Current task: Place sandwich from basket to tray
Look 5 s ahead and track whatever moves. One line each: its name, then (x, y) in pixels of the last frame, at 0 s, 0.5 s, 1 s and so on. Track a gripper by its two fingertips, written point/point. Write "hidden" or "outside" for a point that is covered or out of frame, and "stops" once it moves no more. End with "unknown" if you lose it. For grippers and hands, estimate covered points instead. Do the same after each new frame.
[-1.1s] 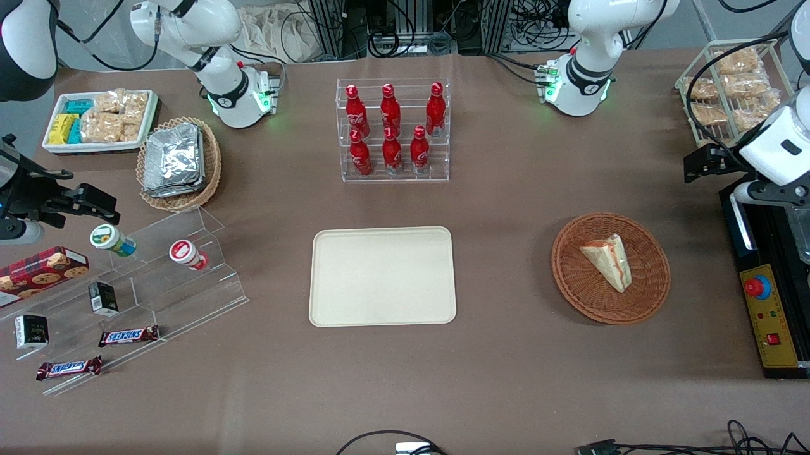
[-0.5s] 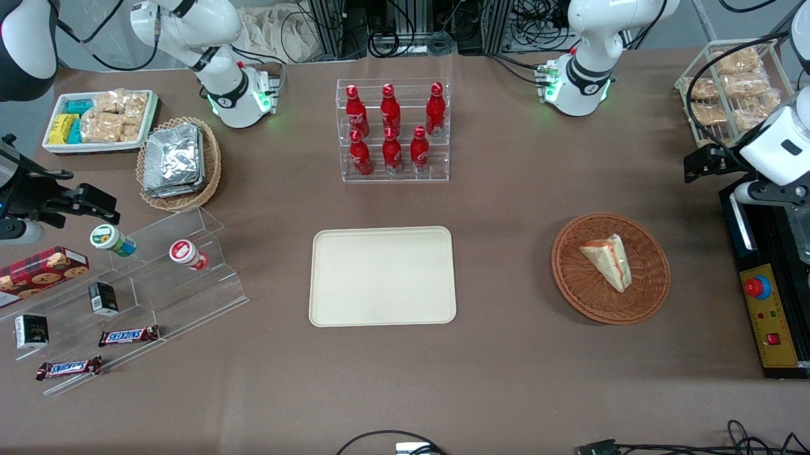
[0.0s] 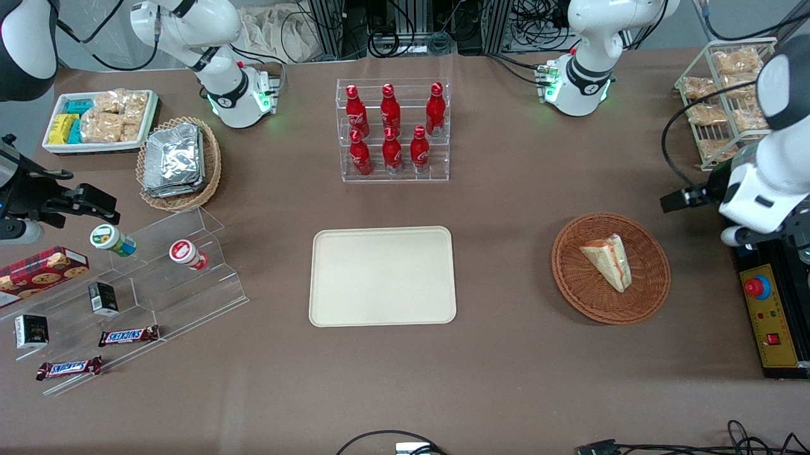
triangular wrapped sandwich: (609, 260) (609, 260) (609, 260) (609, 260) (609, 263) (625, 269) (561, 282) (491, 293) (449, 293) hidden hidden
gripper: (666, 207)/(713, 195) (632, 250)/(669, 236) (605, 264)/(636, 249) (594, 261)/(623, 246) (604, 258)/(614, 253) (623, 256)/(630, 255) (558, 271)/(566, 272) (492, 280)/(499, 281) (441, 278)/(447, 278) (439, 271)/(445, 272) (434, 268)/(453, 270)

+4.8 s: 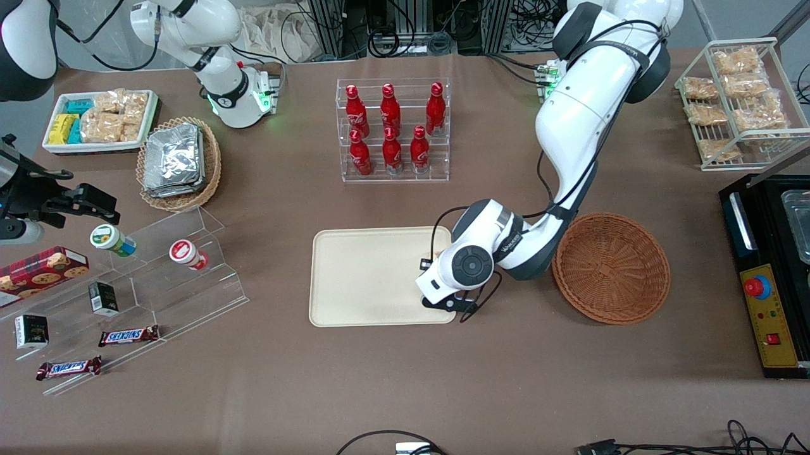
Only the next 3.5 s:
gripper: (438, 268)/(449, 269) (440, 276)/(475, 279) (524, 244)/(569, 241) (620, 193)/(672, 188) (665, 187)/(718, 182) (683, 186)/(735, 185) (686, 179)/(740, 179) (675, 179)/(728, 180)

